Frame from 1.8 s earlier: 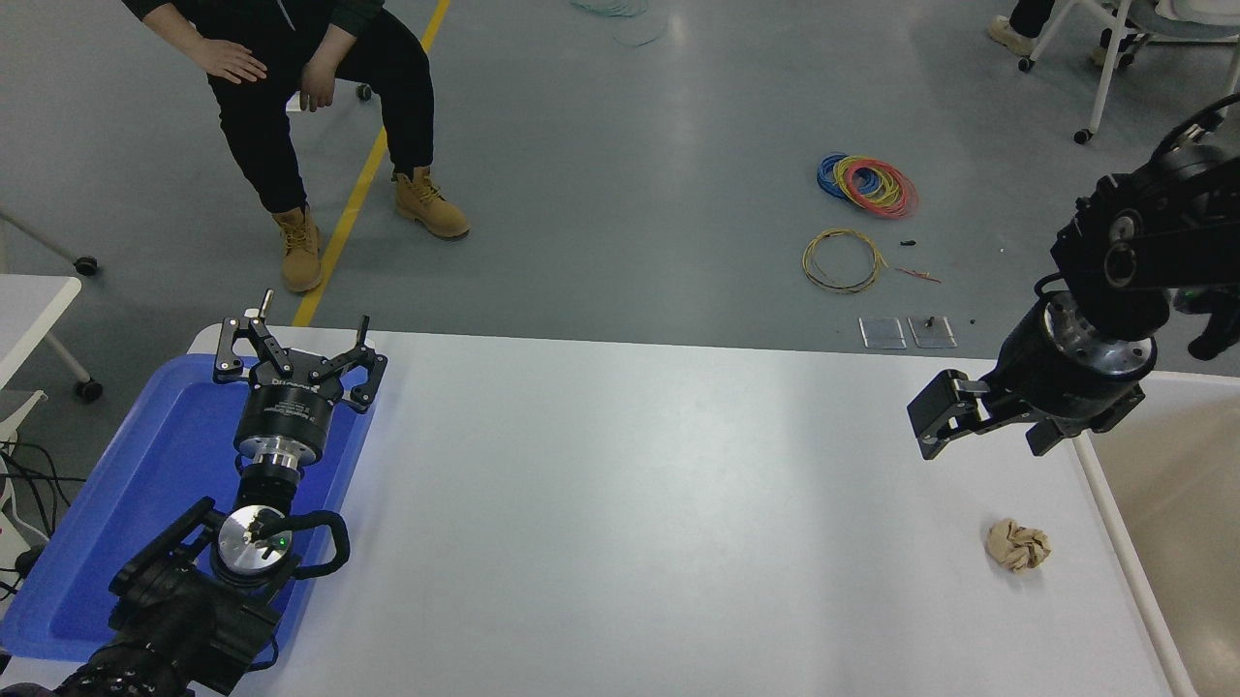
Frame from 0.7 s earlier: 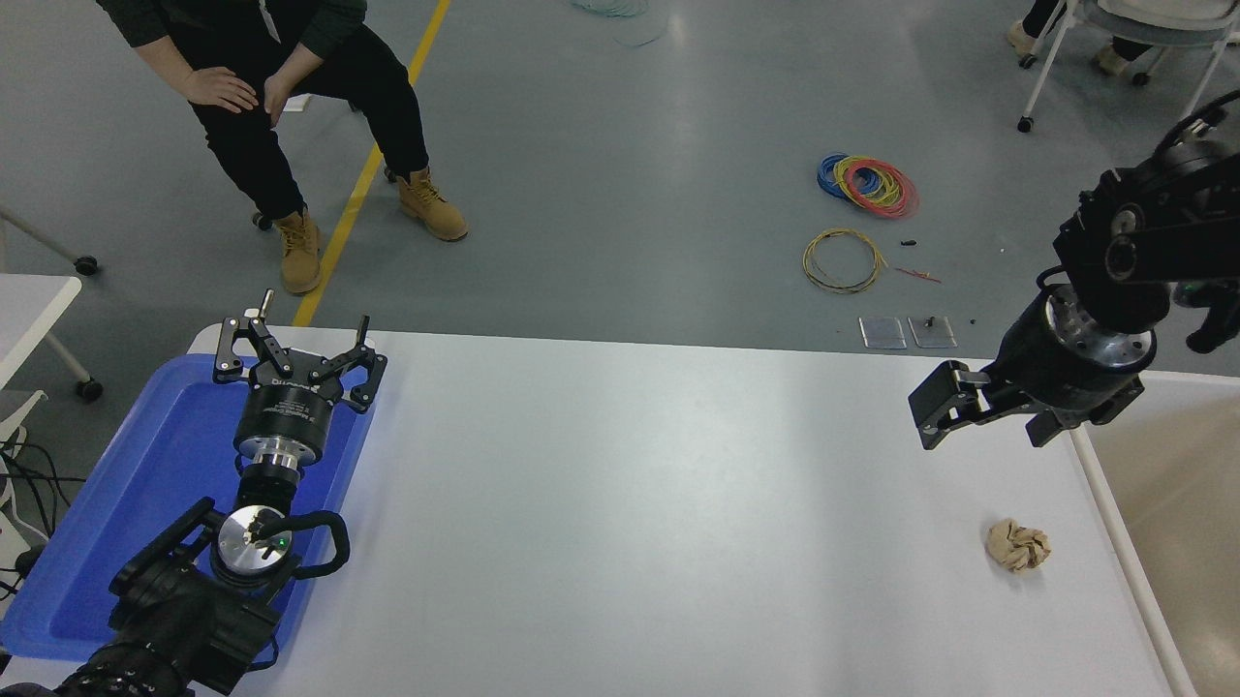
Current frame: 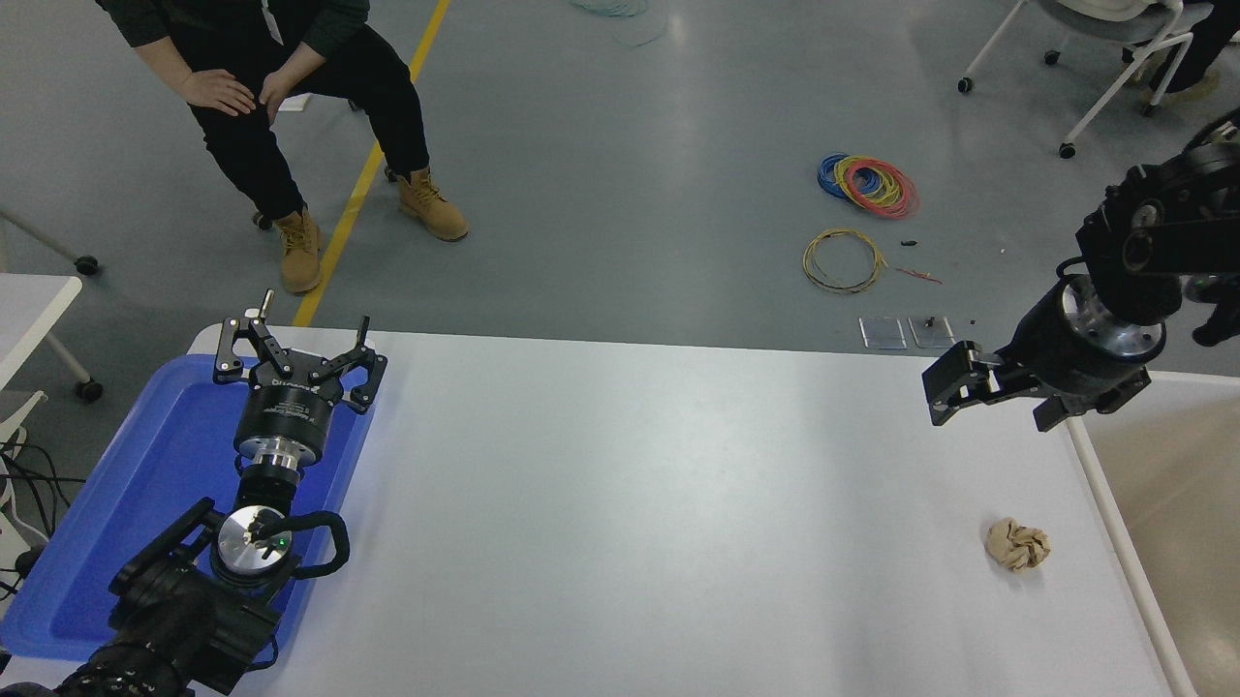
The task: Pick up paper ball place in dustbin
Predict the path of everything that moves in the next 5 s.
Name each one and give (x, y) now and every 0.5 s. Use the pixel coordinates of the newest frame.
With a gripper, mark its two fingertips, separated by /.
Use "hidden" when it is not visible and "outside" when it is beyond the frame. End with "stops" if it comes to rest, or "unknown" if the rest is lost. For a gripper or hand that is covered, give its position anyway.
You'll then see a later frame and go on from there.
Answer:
crumpled brown paper ball: (1017, 546) (1017, 546) (1017, 546) (1017, 546) (1017, 546) (1017, 546) (1016, 546) (1017, 541) (1027, 506) (1045, 432) (1092, 350)
robot's right gripper: (941, 415)/(1037, 421) (995, 405)/(1092, 422) (1036, 455)/(1132, 465) (1030, 490)/(1119, 504) (989, 512)/(1071, 526) (992, 525)/(1074, 538) (990, 531)/(1066, 544) (1020, 544)/(1020, 544) (1032, 517)/(1032, 517) (1044, 431)/(1044, 431) (1084, 344)/(1084, 344)

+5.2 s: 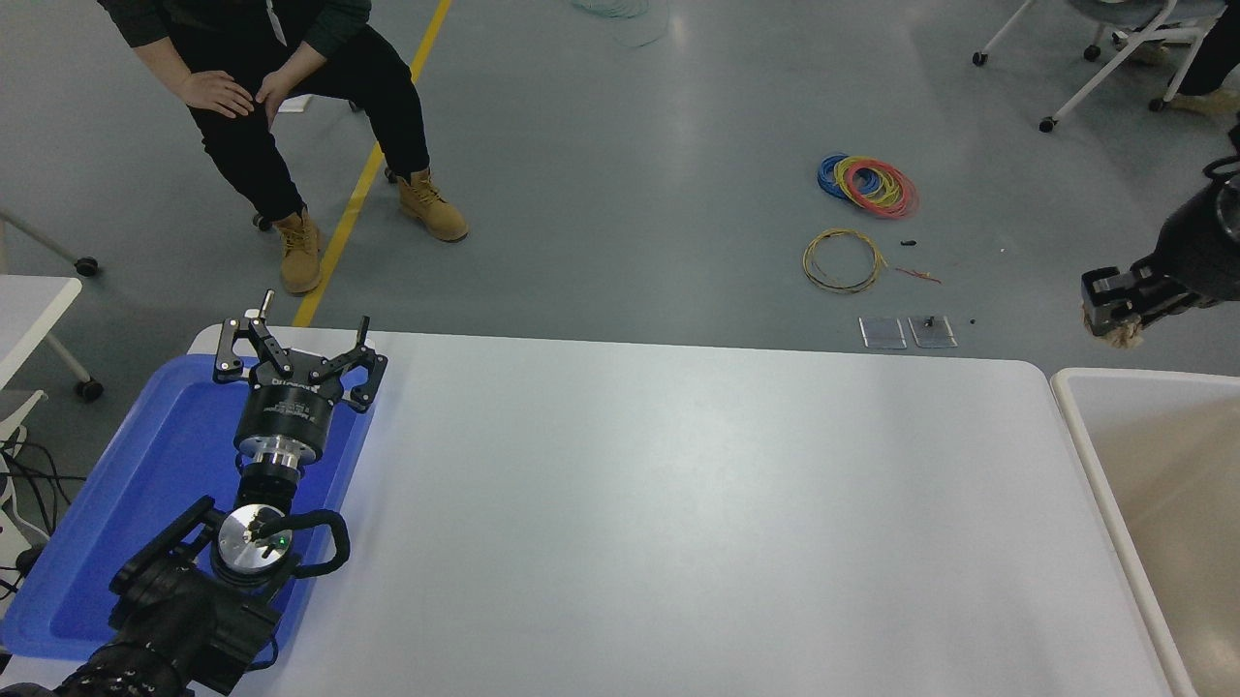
crumpled brown paper ball: (1116, 323) (1135, 300) (1159, 316) hidden hidden hidden hidden hidden hidden hidden hidden
robot's right gripper: (1112, 324)/(1112, 324) (1138, 295)/(1138, 295) (1183, 312)/(1183, 312) outside outside outside (1225, 497)/outside (1222, 488)/outside (1238, 358)/outside (1238, 251)/(1234, 330) (1211, 207)/(1164, 285)

